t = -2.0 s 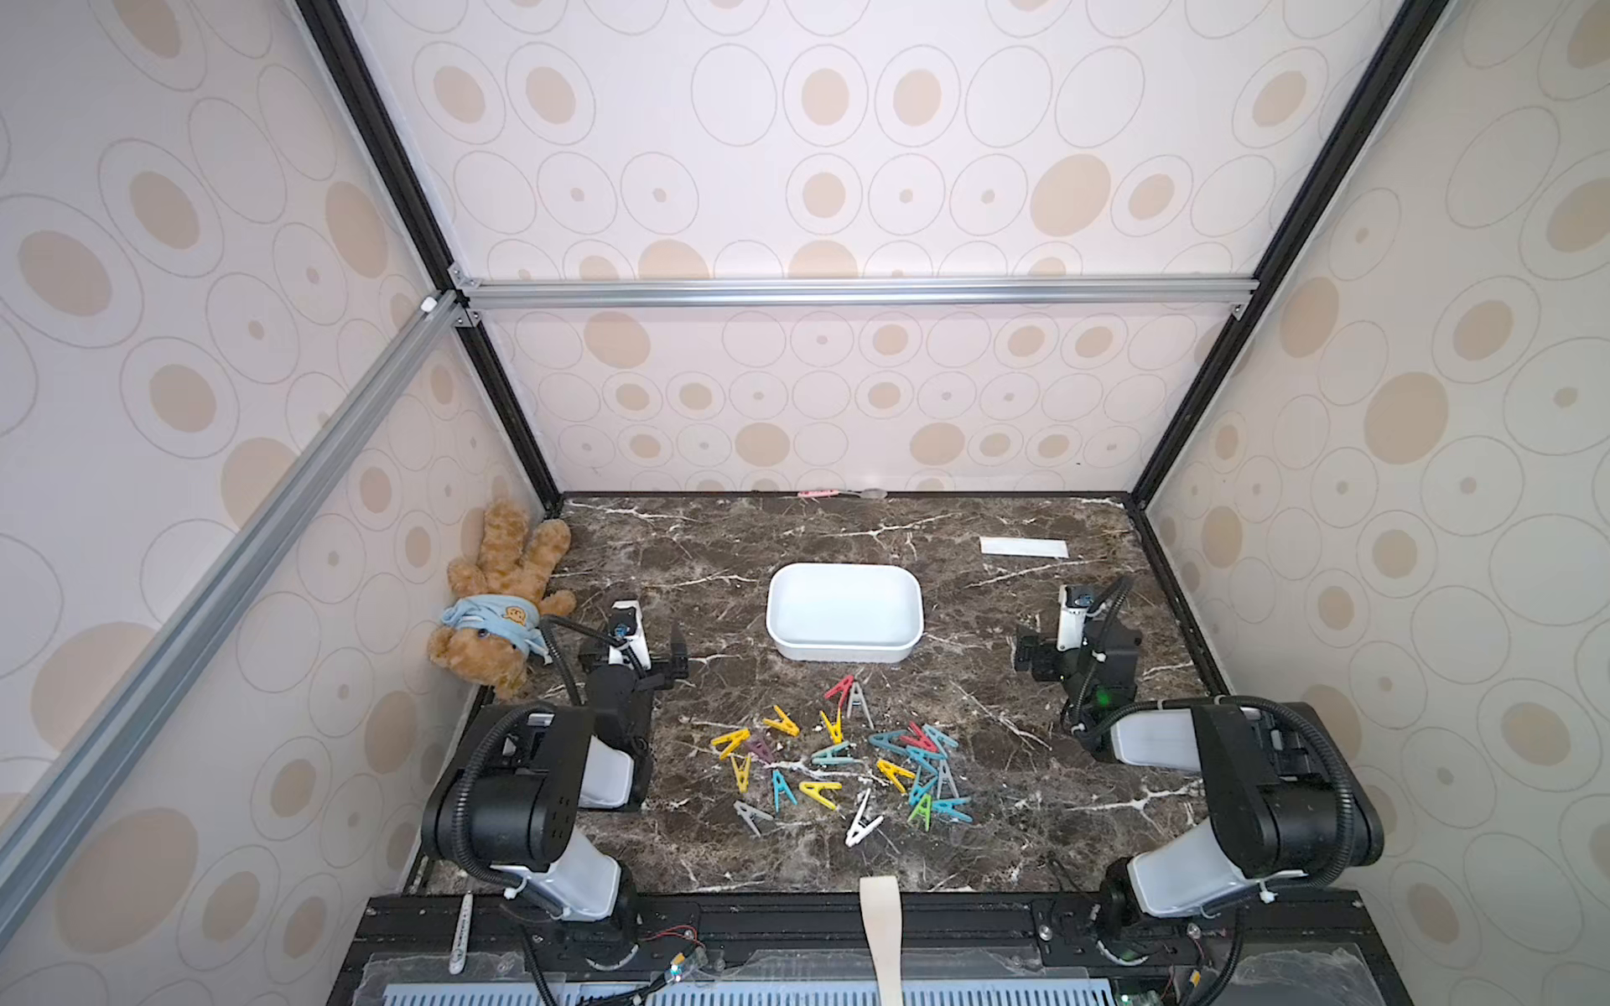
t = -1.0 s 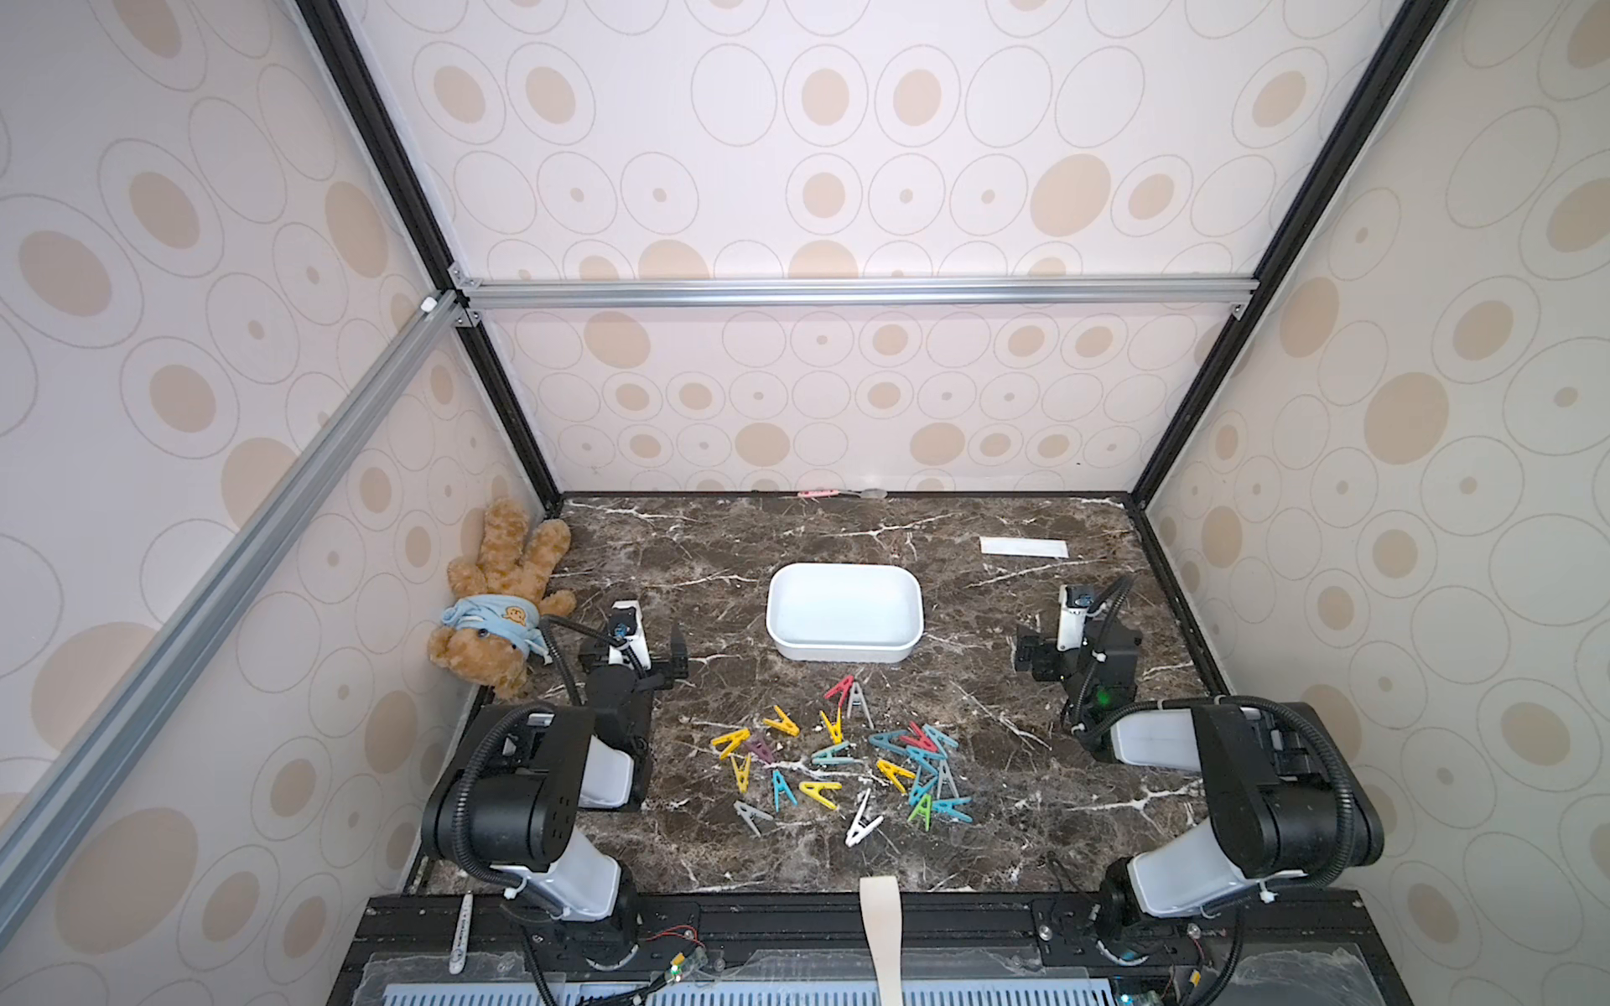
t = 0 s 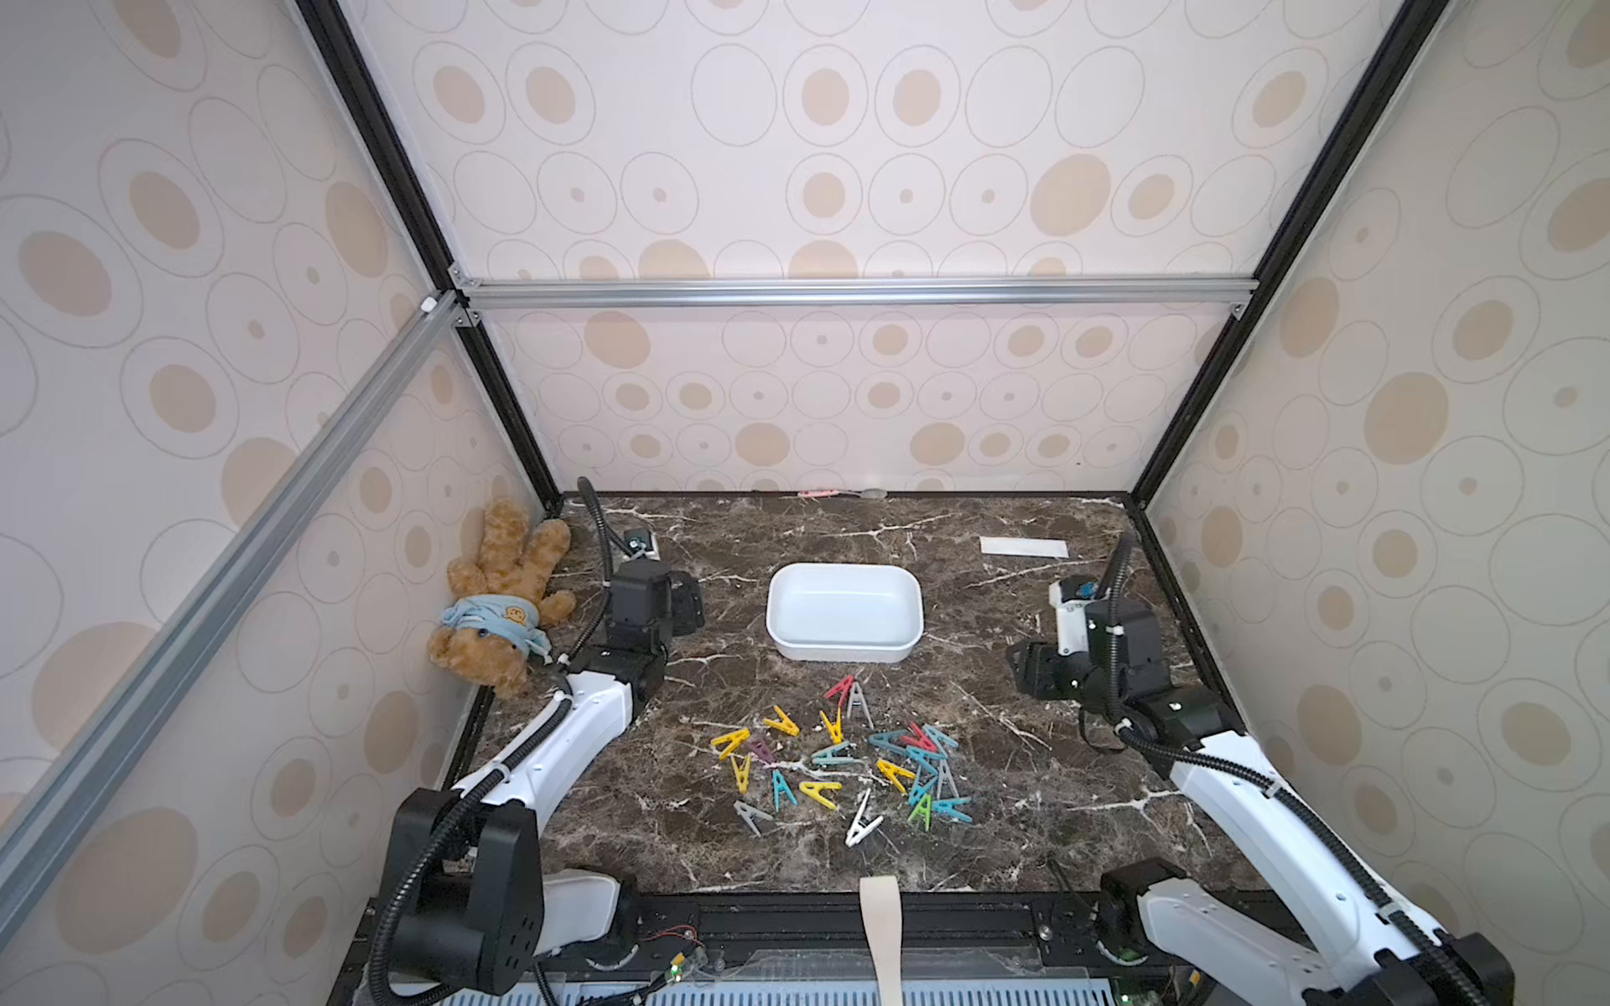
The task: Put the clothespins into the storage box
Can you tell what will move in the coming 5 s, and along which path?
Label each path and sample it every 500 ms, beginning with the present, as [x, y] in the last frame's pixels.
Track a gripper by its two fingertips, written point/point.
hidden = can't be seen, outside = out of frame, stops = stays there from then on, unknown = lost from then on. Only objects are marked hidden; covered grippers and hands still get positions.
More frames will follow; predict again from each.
yellow clothespin: [729, 742] hidden hidden hidden hidden hidden hidden hidden hidden hidden [825, 624]
robot's left gripper: [638, 593]/[690, 585] [725, 692]/[752, 691] [723, 753]/[748, 752] [721, 741]/[744, 740] [727, 741]/[746, 740] [723, 747]/[737, 746] [724, 751]/[731, 750] [727, 746]/[728, 746] [770, 646]/[771, 646] [828, 609]/[829, 609] [829, 614]/[838, 615]
robot's right gripper: [1008, 651]/[1049, 651] [954, 677]/[986, 675] [938, 670]/[965, 669] [936, 666]/[960, 664] [936, 665]/[958, 663] [934, 664]/[955, 662] [935, 664]/[954, 663] [936, 663]/[953, 662] [940, 659]/[956, 658] [947, 671]/[965, 670] [964, 704]/[984, 702]

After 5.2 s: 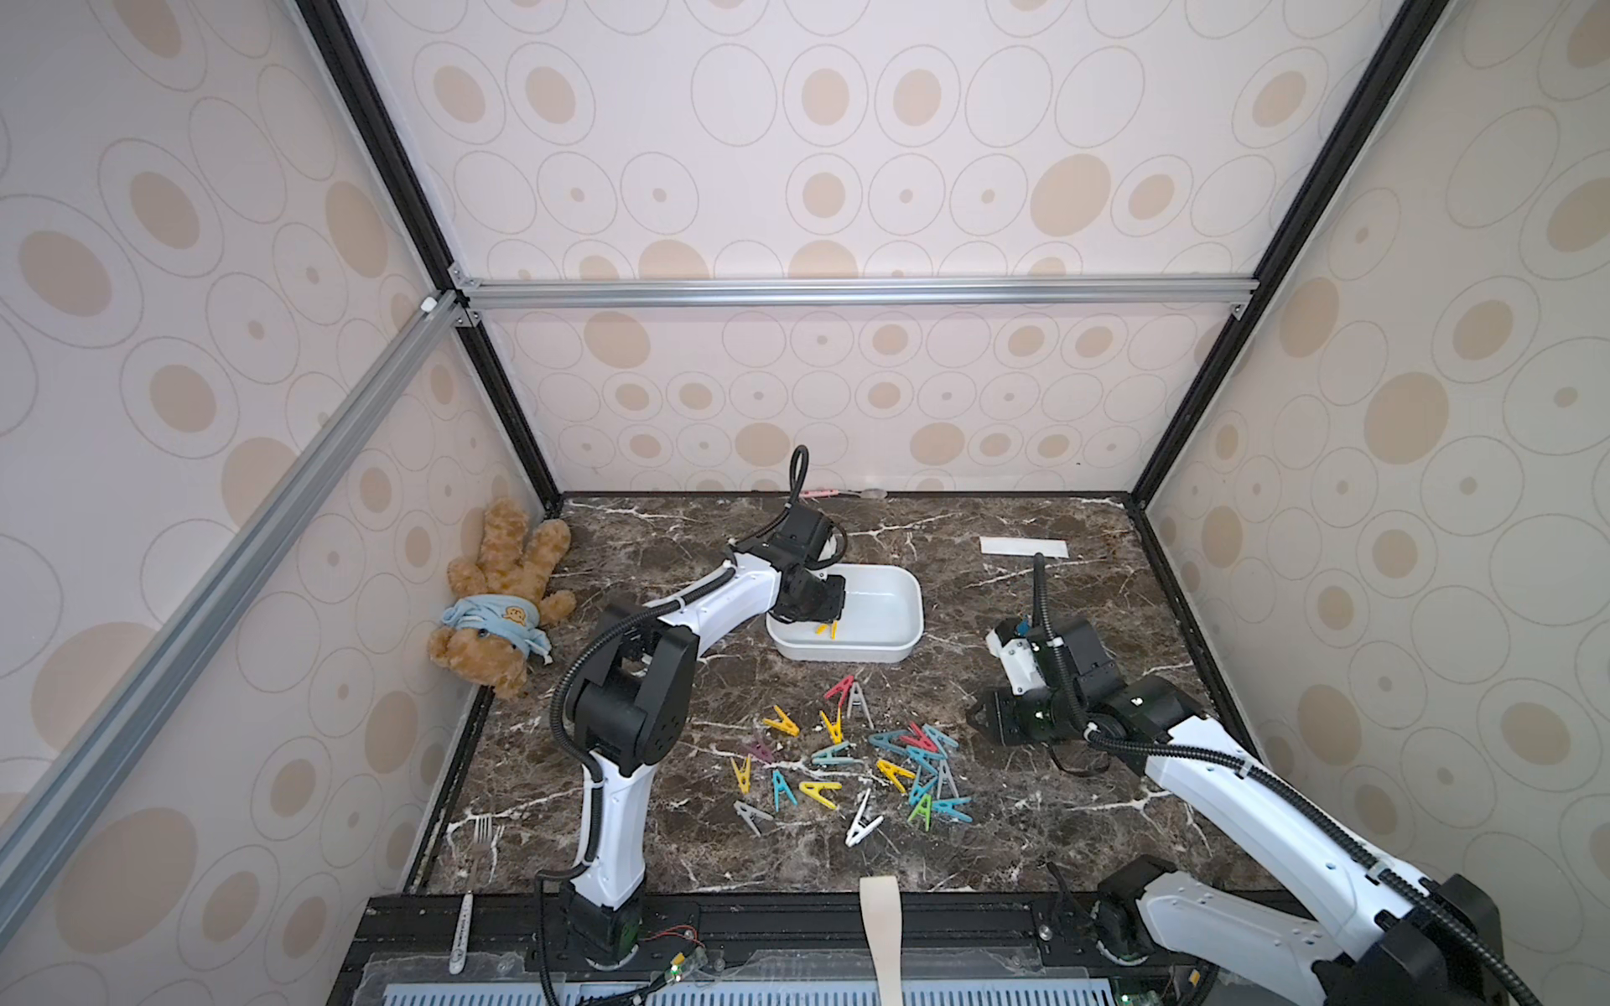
grey clothespin: [946, 780] [946, 780] [946, 780] [946, 780] [946, 780] [946, 780] [902, 661] [866, 609] stops
robot's left gripper: [829, 611]/[841, 611] [814, 582]/[839, 584] [765, 629]/[799, 631] [759, 638]/[793, 639] [755, 644]/[789, 643] [749, 640]/[783, 639] [744, 640]/[778, 637] [718, 644]/[757, 640] [711, 673]/[747, 667] [713, 700]/[745, 692] [719, 705]/[745, 699]
robot's right gripper: [967, 716]/[986, 715] [960, 742]/[978, 739] [947, 788]/[965, 783] [943, 786]/[958, 782] [942, 786]/[954, 783] [952, 782]/[953, 782] [907, 670]/[907, 670] [870, 604]/[870, 604] [864, 606]/[864, 606] [862, 608]/[865, 608] [862, 598]/[874, 596]

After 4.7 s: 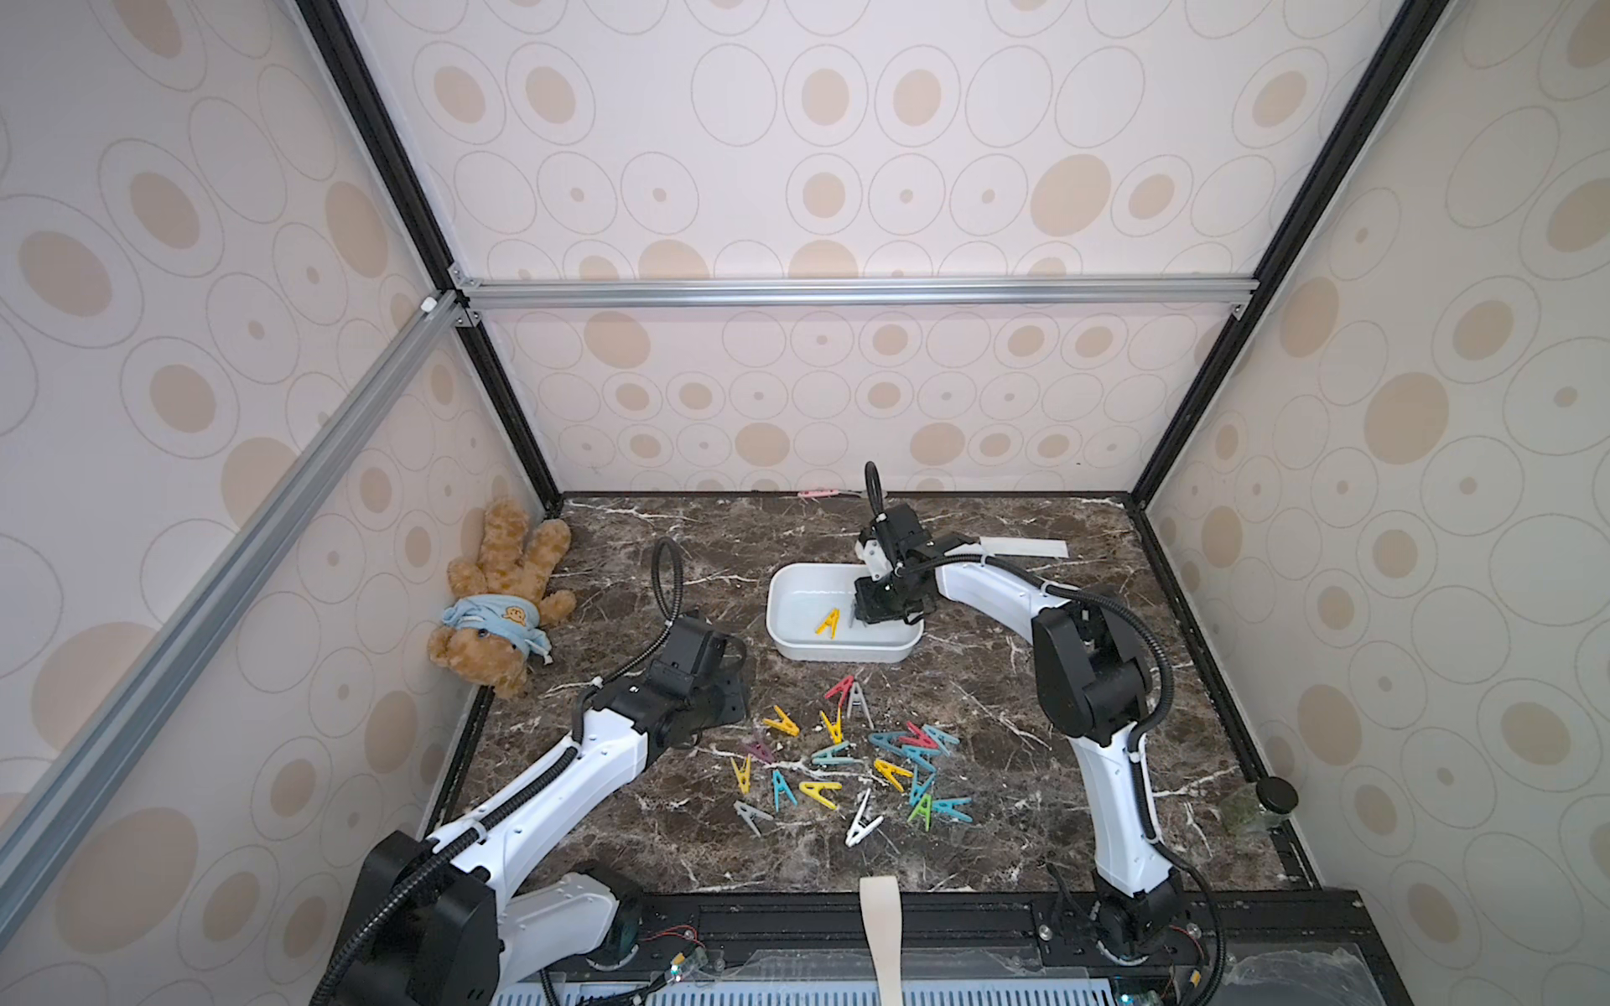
yellow clothespin: [742, 772] [742, 772] [742, 772] [742, 772] [742, 772] [742, 772] [745, 775] [762, 699] [813, 624] stops
robot's left gripper: [715, 700]/[746, 692] [721, 719]/[743, 714] [722, 757]/[738, 752] [728, 763]/[738, 759] [732, 762]/[740, 759] [735, 763]/[744, 760] [739, 762]/[740, 762] [756, 674]/[757, 674] [807, 603]/[808, 603] [820, 605]/[821, 605] [818, 603]/[827, 602]
robot's right gripper: [858, 609]/[869, 607] [866, 576]/[878, 574] [861, 655]/[870, 653] [858, 651]/[867, 649] [856, 652]/[865, 650] [857, 654]/[866, 652] [859, 656]/[867, 654] [869, 648]/[876, 646] [904, 655]/[912, 653] [942, 733]/[951, 732] [949, 753]/[958, 752]

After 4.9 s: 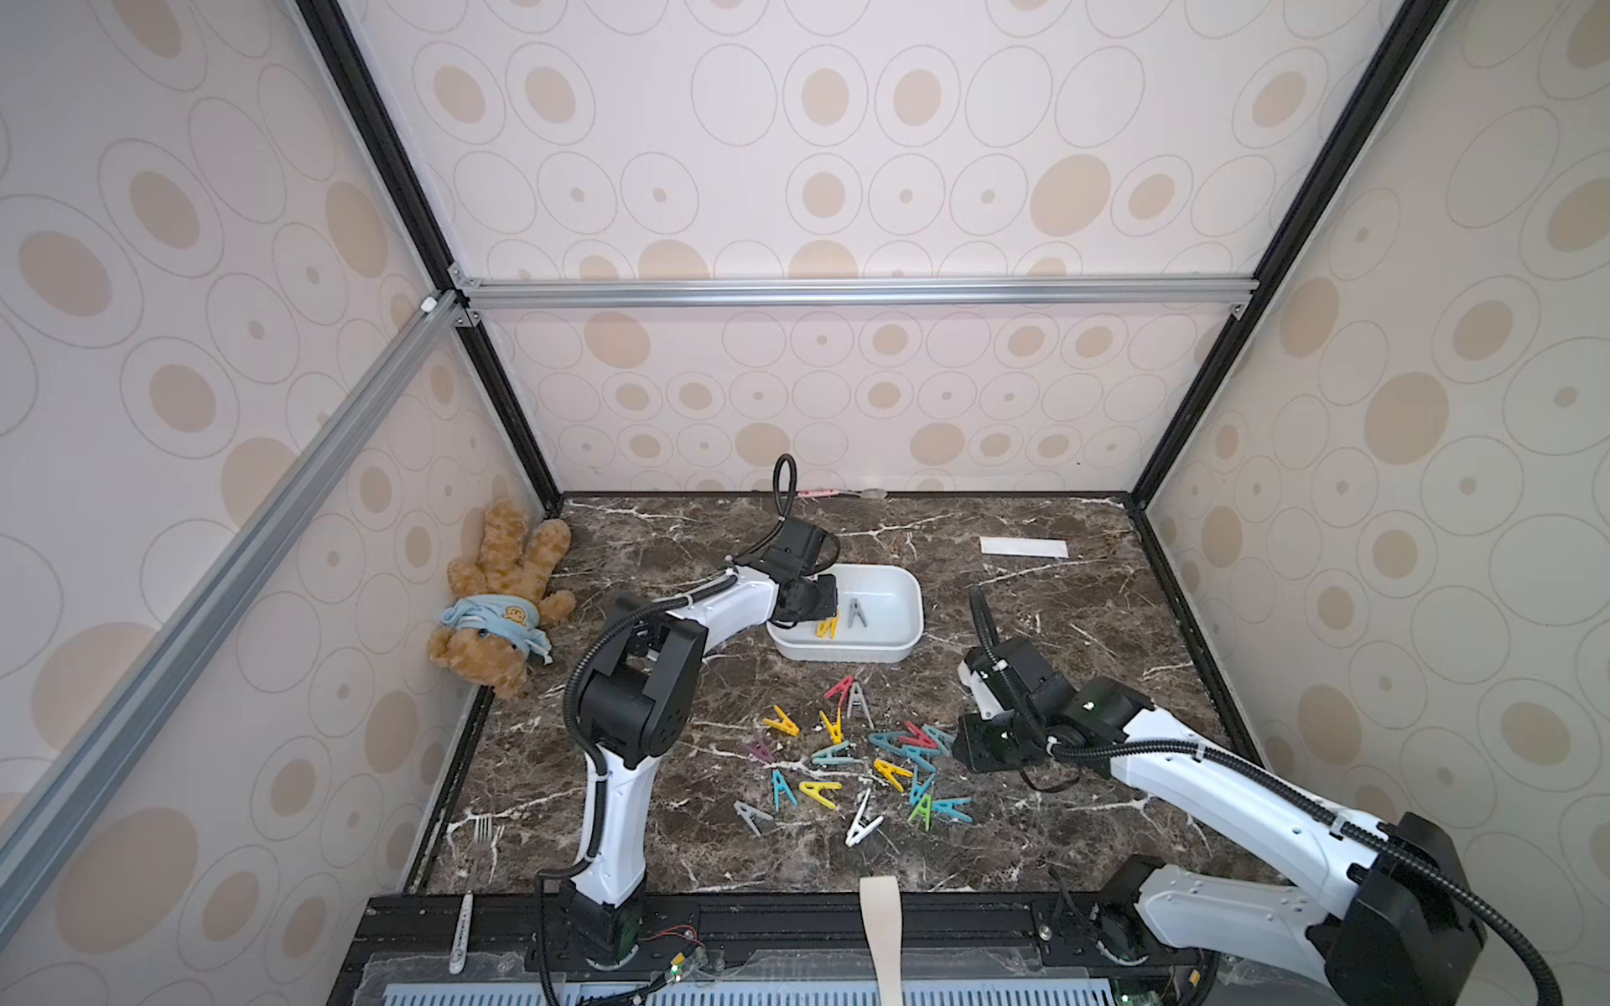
green clothespin: [921, 812] [921, 812] [921, 812] hidden hidden hidden [888, 682] [877, 621] stops
robot's left gripper: [819, 604]/[826, 603] [816, 588]/[835, 586] [788, 600]/[814, 600] [760, 631]/[787, 632] [754, 632]/[781, 631] [750, 631]/[778, 630] [737, 648]/[764, 644] [726, 670]/[752, 666] [718, 681]/[745, 676] stops
robot's right gripper: [950, 751]/[960, 750] [946, 763]/[957, 762] [937, 824]/[954, 821] [917, 831]/[933, 829] [915, 824]/[925, 823] [924, 823]/[925, 823] [895, 715]/[896, 715] [883, 622]/[883, 622] [882, 624]/[882, 624] [879, 615]/[888, 614] [884, 591]/[892, 590]

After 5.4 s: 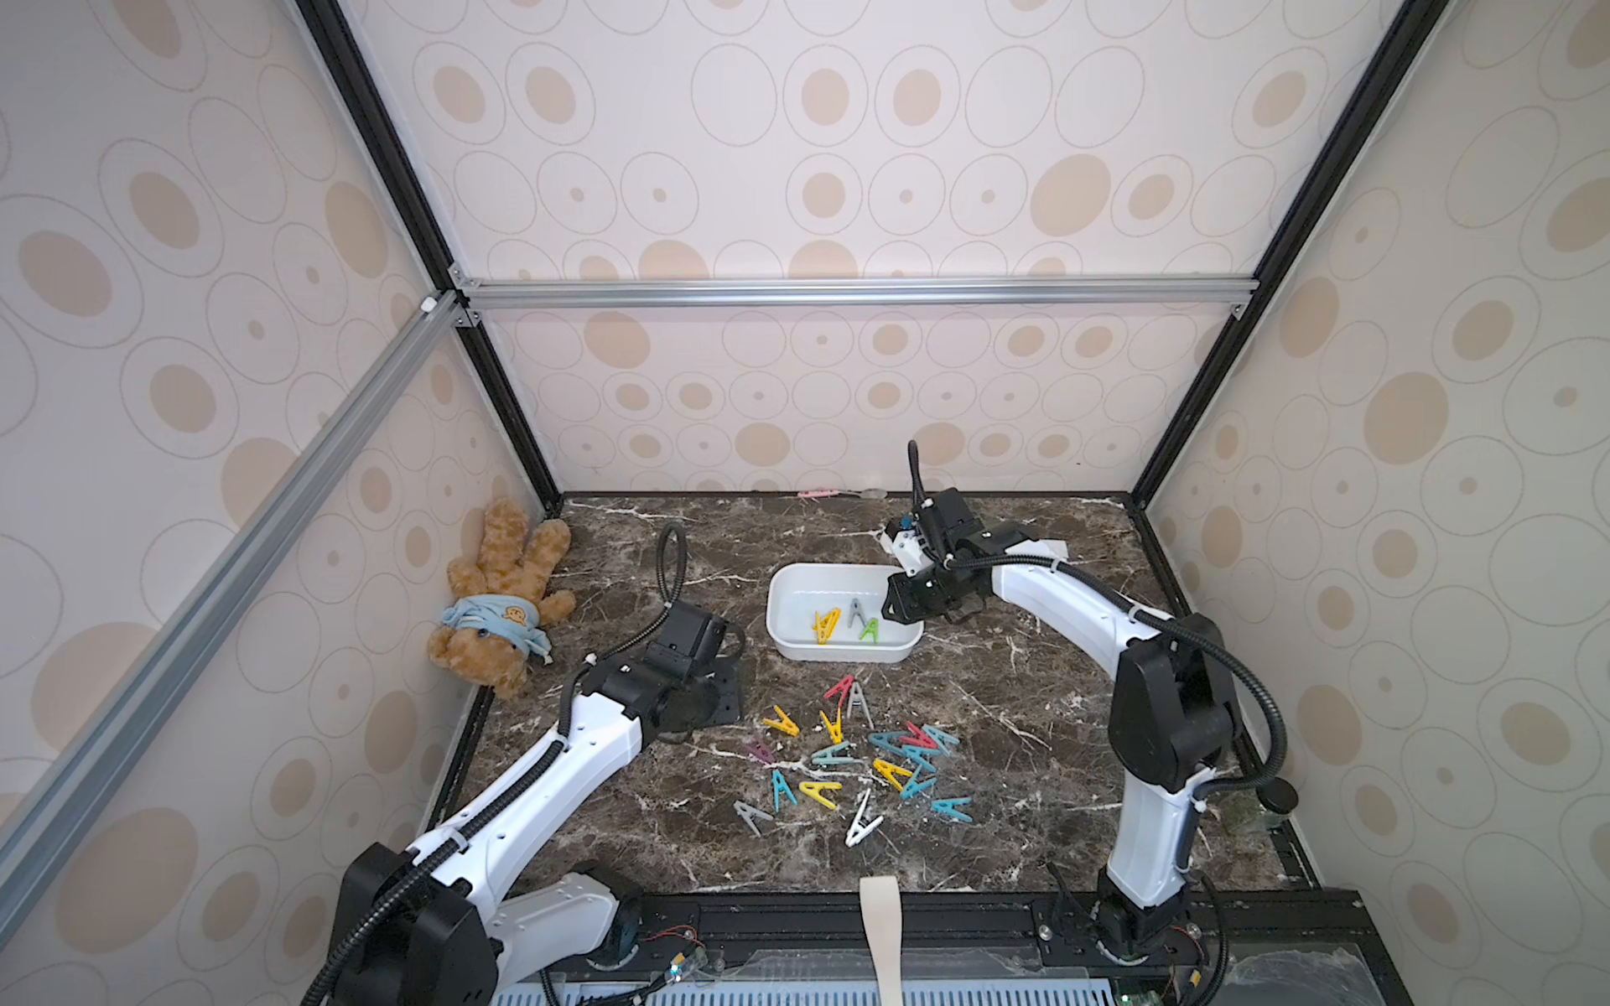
grey clothespin: [750, 815] hidden hidden hidden hidden hidden hidden hidden hidden [843, 624] [843, 624]
robot's left gripper: [708, 707]/[742, 702] [738, 834]/[765, 831] [744, 840]/[766, 835] [738, 834]/[759, 830] [744, 827]/[750, 826] [757, 778]/[759, 778] [808, 619]/[810, 620] [830, 615]/[832, 615] [826, 617]/[837, 618] [823, 606]/[843, 607] [811, 595]/[835, 596]
robot's right gripper: [882, 611]/[892, 608] [860, 649]/[870, 645] [858, 646]/[867, 643] [855, 650]/[864, 647] [856, 651]/[865, 648] [863, 647]/[871, 644] [893, 644]/[901, 641] [934, 701]/[945, 698] [947, 721]/[958, 718] [946, 722]/[957, 719] [933, 758]/[948, 752]

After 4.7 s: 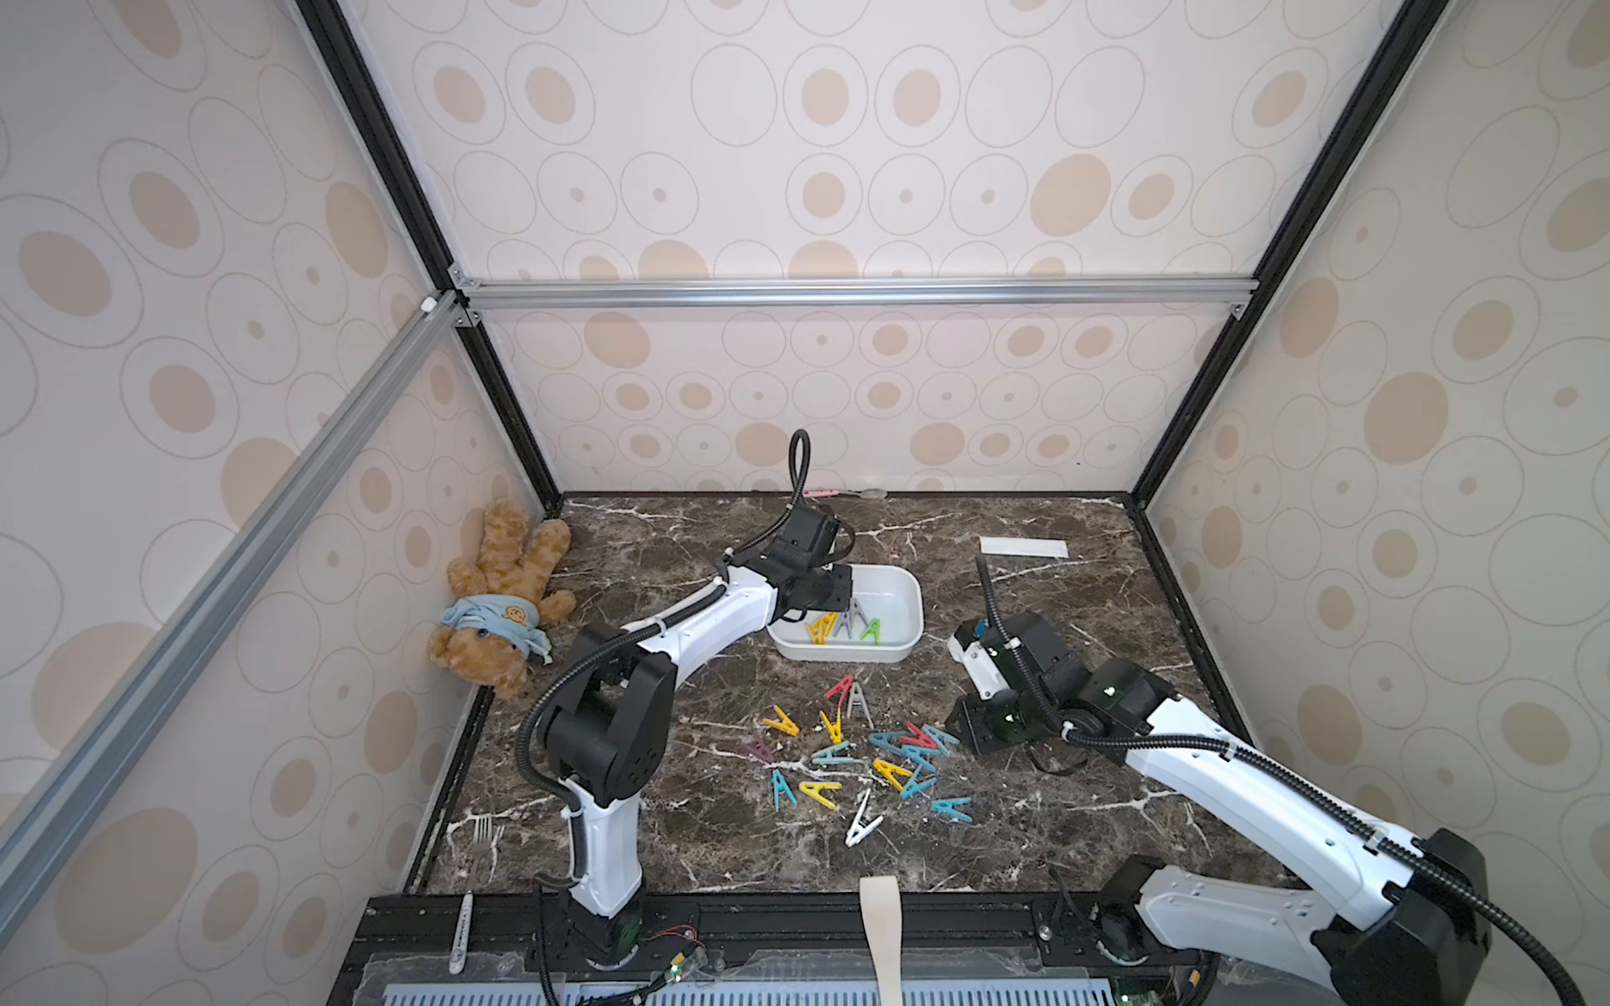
teal clothespin: [951, 810] [951, 810] hidden hidden hidden [918, 780] [892, 680] [863, 599] [868, 589] [885, 611] [885, 611]
robot's left gripper: [826, 587]/[846, 588] [794, 619]/[818, 621] [764, 642]/[791, 642] [768, 644]/[795, 644] [768, 646]/[795, 646] [765, 645]/[792, 645] [745, 670]/[773, 669] [729, 678]/[759, 678] [729, 687]/[760, 685] [732, 706]/[765, 705] [785, 747]/[813, 755]
robot's right gripper: [944, 726]/[956, 723] [931, 792]/[949, 783] [937, 828]/[959, 815] [935, 826]/[954, 815] [937, 830]/[946, 825] [941, 830]/[942, 829] [881, 677]/[882, 677] [867, 608]/[868, 608] [869, 600]/[871, 600] [867, 598]/[875, 598] [875, 615]/[885, 614]

